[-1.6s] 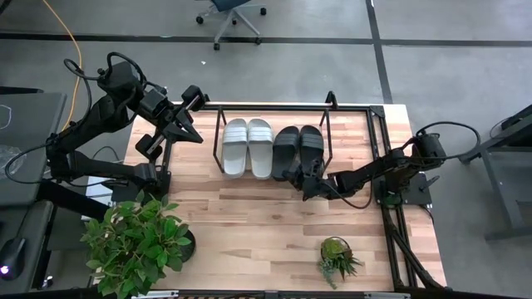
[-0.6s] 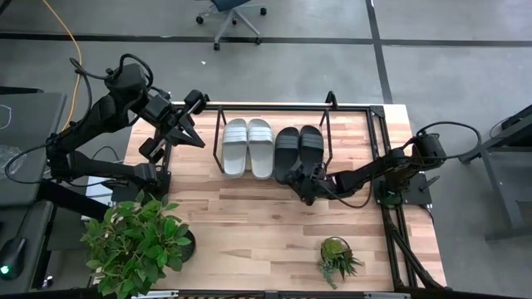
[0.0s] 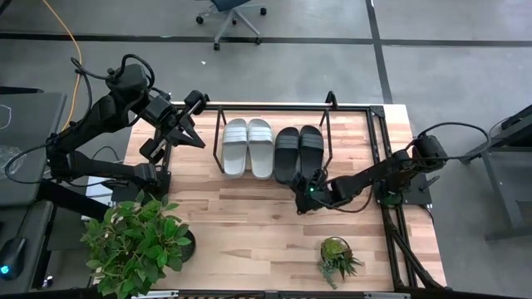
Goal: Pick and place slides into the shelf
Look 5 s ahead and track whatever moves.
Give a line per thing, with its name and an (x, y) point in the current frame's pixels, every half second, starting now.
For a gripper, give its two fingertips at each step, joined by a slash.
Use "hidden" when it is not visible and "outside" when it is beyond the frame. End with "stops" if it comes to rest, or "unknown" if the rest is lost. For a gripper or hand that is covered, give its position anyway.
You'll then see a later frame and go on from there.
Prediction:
robot's right gripper: (287, 182)/(292, 188) (282, 218)/(289, 213) (287, 200)/(289, 198) (281, 199)/(281, 199) (283, 186)/(283, 186) (284, 183)/(284, 183) (292, 195)/(292, 195) (306, 190)/(306, 190) (305, 186)/(305, 186) (309, 179)/(309, 179) (301, 187)/(301, 187)

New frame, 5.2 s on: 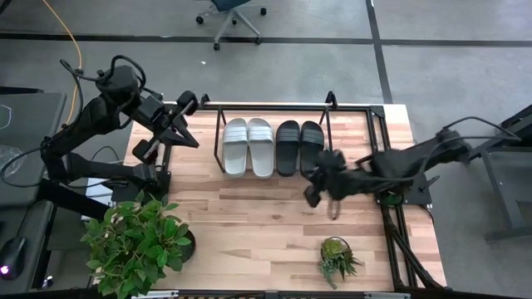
robot's left gripper: (198, 146)/(198, 146) (168, 119)/(168, 119) (139, 120)/(139, 120) (149, 133)/(149, 133) (175, 143)/(175, 143) (183, 150)/(183, 150) (194, 161)/(194, 161) (207, 178)/(207, 178) (208, 185)/(208, 185) stops
robot's right gripper: (300, 175)/(300, 175) (325, 144)/(325, 144) (337, 151)/(337, 151) (351, 157)/(351, 157) (352, 161)/(352, 161) (351, 159)/(351, 159) (352, 159)/(352, 159) (356, 156)/(356, 156) (375, 151)/(375, 151) (354, 159)/(354, 159) (345, 164)/(345, 164)

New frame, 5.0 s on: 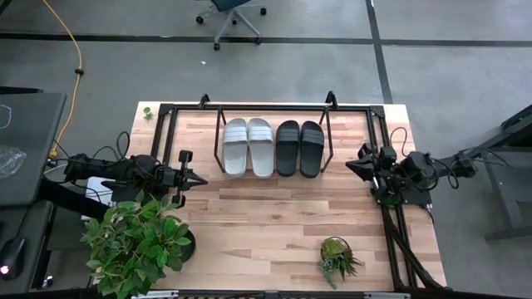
robot's right gripper: (345, 164)/(345, 164) (338, 177)/(338, 177) (339, 174)/(339, 174) (334, 178)/(334, 178) (332, 181)/(332, 181) (330, 174)/(330, 174) stops

